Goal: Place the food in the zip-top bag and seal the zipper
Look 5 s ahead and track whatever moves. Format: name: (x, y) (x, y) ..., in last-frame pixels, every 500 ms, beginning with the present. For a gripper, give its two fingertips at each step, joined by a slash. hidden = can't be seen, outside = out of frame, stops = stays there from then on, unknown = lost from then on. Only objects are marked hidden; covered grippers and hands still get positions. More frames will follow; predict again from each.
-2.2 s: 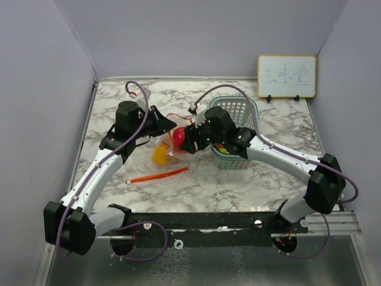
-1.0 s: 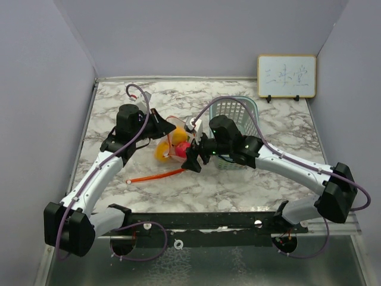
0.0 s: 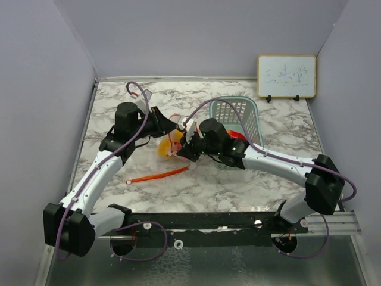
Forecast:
clear zip-top bag with orange zipper: (174, 138) (181, 149) (181, 156) (180, 159) (180, 159) (183, 164) (181, 166) stops
red apple: (182, 148) (188, 154) (190, 157) (190, 159) (190, 160) (193, 165) (190, 167) stops
yellow bell pepper: (167, 148) (168, 159) (166, 168) (165, 174) (166, 175) (167, 178) (164, 177) (161, 173) (161, 175) (161, 179) (161, 179)
pinkish-red peach: hidden (180, 167) (181, 169) (181, 172) (183, 173) (183, 178) (180, 177) stops
yellow-orange fruit: (177, 137) (183, 146) (183, 152) (182, 155) (182, 156) (186, 159) (185, 160) (186, 160) (185, 160) stops
robot's left gripper: (176, 125)/(178, 125) (151, 122)/(166, 130) (163, 137)/(170, 146) (170, 143)/(175, 151) (177, 148)/(177, 148) (174, 151)/(174, 151) (174, 153)/(174, 153) stops
robot's right gripper: (177, 153)/(178, 152) (177, 138)/(178, 137) (179, 143)/(180, 142) (177, 146)/(178, 144) (178, 147)/(179, 146) (181, 145)/(183, 134) (168, 155)/(167, 144) (167, 149)/(167, 147) (170, 151)/(169, 141) (167, 148)/(166, 141) (170, 155)/(167, 146)

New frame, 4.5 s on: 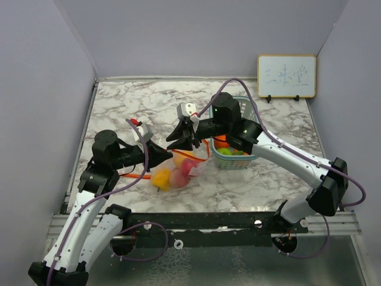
clear zip-top bag with orange zipper: (180, 166) (180, 166) (180, 167) (179, 166) (172, 164) (161, 151) (154, 145) (143, 131) (137, 114) (107, 122) (110, 132)
clear zip-top bag with orange zipper: (151, 156) (151, 156) (151, 156) (151, 156) (151, 156) (151, 156) (151, 156) (151, 154) (148, 147) stops
red apple: (189, 167) (189, 167) (189, 167) (188, 166) (184, 161) (170, 149) (158, 140) (147, 123) (139, 104) (113, 113) hidden
yellow bell pepper: (161, 179) (161, 179) (161, 179) (160, 179) (154, 178) (145, 160) (137, 156) (127, 147) (139, 133) hidden (106, 146)
pinkish-red peach: (179, 178) (179, 178) (179, 179) (178, 178) (172, 176) (158, 162) (150, 155) (143, 140) (148, 120) hidden hidden
yellow-orange fruit: (183, 159) (183, 159) (183, 160) (182, 159) (176, 157) (166, 151) (159, 151) (140, 127) (136, 108) hidden hidden
robot's left gripper: (173, 154)/(173, 154) (173, 155)/(173, 155) (173, 155)/(173, 155) (173, 155)/(173, 155) (169, 149)/(169, 149) (147, 131)/(147, 131) (130, 125)/(130, 125) (134, 109)/(134, 109) (119, 94)/(119, 94) (94, 109)/(94, 109) (88, 125)/(101, 111)
robot's right gripper: (167, 148)/(166, 141) (170, 155)/(167, 146) (169, 154)/(167, 147) (168, 153)/(168, 151) (176, 145)/(176, 143) (189, 139)/(189, 137) (193, 134)/(193, 132) (191, 127)/(200, 112) (171, 157)/(178, 140) (162, 162)/(174, 148) (161, 164)/(176, 154)

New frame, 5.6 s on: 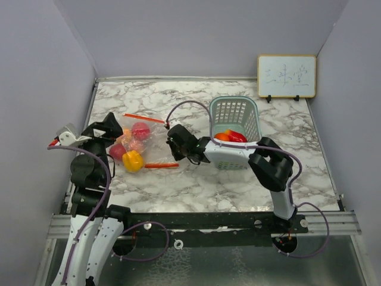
clear zip-top bag with orange zipper: (136, 142) (147, 145) stops
clear zip-top bag with orange zipper: (154, 145) (175, 131) (178, 125) (174, 119) (167, 113) (165, 112) (157, 106) (152, 109) (156, 122) (157, 124) (162, 123)
red apple: (141, 131) (153, 133) (156, 133) (156, 133) (156, 133) (156, 133) hidden hidden hidden hidden hidden
yellow bell pepper: (133, 161) (147, 164) stops
pinkish-red peach: (118, 152) hidden hidden hidden hidden hidden hidden (137, 156) stops
yellow-orange fruit: (125, 137) (137, 139) (139, 139) (139, 139) (139, 139) (139, 139) (139, 139) hidden hidden hidden hidden
robot's left gripper: (91, 124)/(111, 112) (130, 127)/(149, 132) (153, 133)/(164, 144) (158, 133)/(167, 140) (167, 135)/(174, 140) (167, 133)/(174, 136) (170, 127)/(170, 127) (163, 123)/(164, 123) (164, 127)/(164, 127) (164, 124)/(165, 124) (173, 133)/(173, 133)
robot's right gripper: (172, 153)/(173, 153) (173, 119)/(174, 118) (166, 118)/(167, 117) (163, 116)/(164, 115) (162, 114)/(163, 113) (162, 111)/(163, 110) (162, 112)/(163, 111) (168, 118)/(189, 105) (179, 126)/(199, 111) (168, 135)/(181, 121) (174, 124)/(185, 116)

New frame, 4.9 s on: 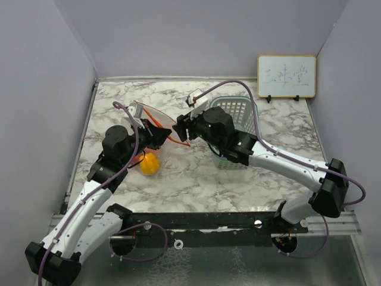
clear zip-top bag with orange zipper: (161, 123) (166, 124) (173, 125) (180, 129) (169, 109) (178, 121) (177, 117) (179, 117) (183, 115) (184, 119) (183, 132)
round orange: hidden hidden hidden (221, 141) (221, 141) (221, 141) (221, 141) (216, 127) (195, 127) (188, 128) (188, 142)
robot's left gripper: (171, 130)/(171, 130) (173, 141)/(173, 141) (156, 142)/(156, 142) (164, 138)/(164, 138) (157, 120)/(157, 120) (169, 132)/(169, 132) (169, 129)/(169, 129) (171, 129)/(171, 129) (178, 126)/(178, 126) (182, 131)/(182, 131) (188, 138)/(188, 138)
robot's right gripper: (173, 125)/(186, 117) (185, 122)/(191, 120) (179, 140)/(191, 130) (182, 142)/(198, 127) (216, 126)/(239, 124) (216, 137)/(237, 135) (219, 143)/(231, 142) (216, 123)/(228, 120) (184, 141)/(188, 131) (187, 121)/(198, 115) (190, 127)/(207, 118)

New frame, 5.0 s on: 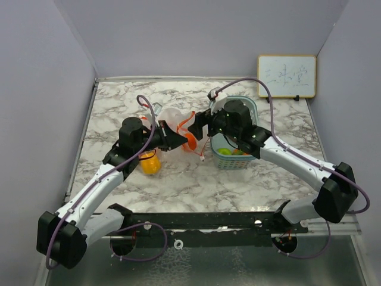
round orange: (189, 142) (180, 144) (178, 145) (177, 145) (177, 145) (177, 145) (176, 144) stops
red-orange mango: hidden (235, 133) (236, 135) hidden (223, 107) (198, 124) (195, 123) (188, 138) stops
robot's right gripper: (189, 127)/(206, 118) (208, 111)/(227, 105) (222, 129)/(241, 127) (227, 140)/(241, 138) (223, 122)/(232, 120) (201, 139)/(205, 131) (198, 138)/(203, 132) (202, 130)/(218, 120) (219, 142)/(240, 139) (214, 154)/(231, 150) (224, 144)/(229, 143)

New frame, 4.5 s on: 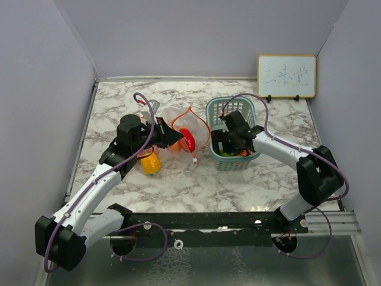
green apple: (226, 154) (228, 158) (229, 159) (231, 157) (228, 153) (218, 130) (194, 128) (196, 142) (196, 143) stops
orange fruit with green leaf: (243, 153) (245, 155) (246, 155) (247, 156) (246, 157) (243, 158) (243, 158) (243, 158) hidden hidden (232, 148)
robot's right gripper: (214, 153)/(230, 150) (225, 141)/(230, 140) (225, 151)/(245, 146) (220, 161)/(238, 156) (223, 163)/(232, 161) (214, 131)/(225, 126) (192, 131)/(203, 125) (208, 127)/(228, 120) (228, 158)/(249, 152) (233, 167)/(253, 160) (227, 149)/(243, 144)

